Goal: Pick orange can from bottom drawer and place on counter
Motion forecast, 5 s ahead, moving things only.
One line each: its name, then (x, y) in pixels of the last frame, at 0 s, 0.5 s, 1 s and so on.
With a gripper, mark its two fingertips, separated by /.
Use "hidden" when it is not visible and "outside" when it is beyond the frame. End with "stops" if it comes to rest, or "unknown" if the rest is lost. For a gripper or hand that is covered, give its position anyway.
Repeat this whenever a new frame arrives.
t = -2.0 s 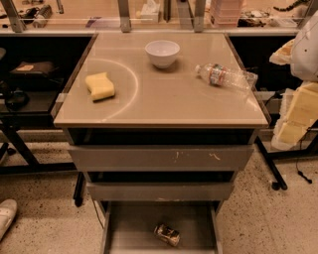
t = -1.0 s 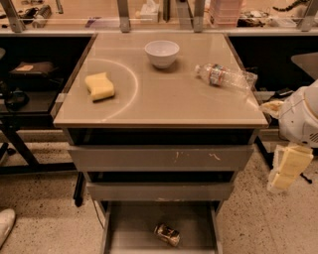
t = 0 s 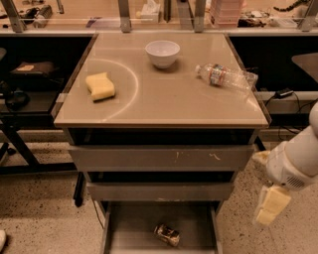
robot gripper: (252, 156)/(258, 222) (244, 181)/(250, 243) (233, 189)/(240, 251) (232, 192)/(239, 252) (227, 201)/(233, 252) (220, 213)/(225, 252) (210, 220)/(213, 252) (205, 220)/(207, 252) (198, 217)/(199, 252) (189, 215)/(189, 252) (181, 215)/(181, 252)

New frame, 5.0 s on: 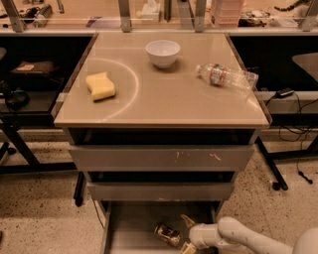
orange can: (167, 235) (167, 235) (167, 235) (167, 234) (166, 235) (166, 236) (167, 238) (179, 235) (191, 233) (195, 230) (197, 230)
robot gripper: (181, 215)/(181, 252) (176, 216)/(176, 252) (174, 216)/(172, 252) (170, 223)/(167, 248) (168, 227)/(166, 244) (168, 228)/(166, 244) (169, 229)/(167, 246) (180, 227)/(179, 245) (192, 224)/(192, 243) (195, 221)/(195, 240) (197, 221)/(197, 240)

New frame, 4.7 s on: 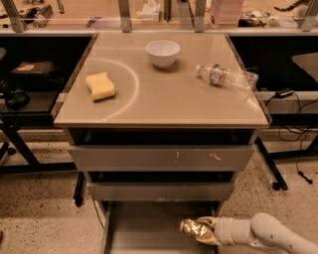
orange can: (196, 229) (197, 230) (198, 231) (196, 205) (197, 184) (198, 173) (191, 159) (183, 136) (179, 111) (177, 96) (176, 83)
robot gripper: (196, 220)/(196, 239) (198, 221)/(198, 241) (199, 221)/(199, 243) (196, 195)/(197, 217) (197, 174)/(198, 197) (198, 163)/(199, 186) (190, 148)/(192, 173) (184, 122)/(186, 151) (183, 94)/(184, 126) (180, 77)/(181, 110) (178, 70)/(178, 97)

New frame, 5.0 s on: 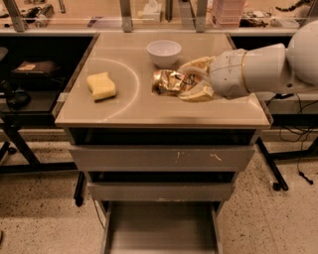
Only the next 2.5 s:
orange can: (176, 83) (172, 77) (168, 76) (166, 78) (168, 78) (169, 78)
robot gripper: (178, 70)/(178, 97) (176, 65)/(173, 87) (173, 65)/(168, 83) (170, 67)/(166, 82) (172, 67)/(167, 82) (173, 67)/(168, 82)

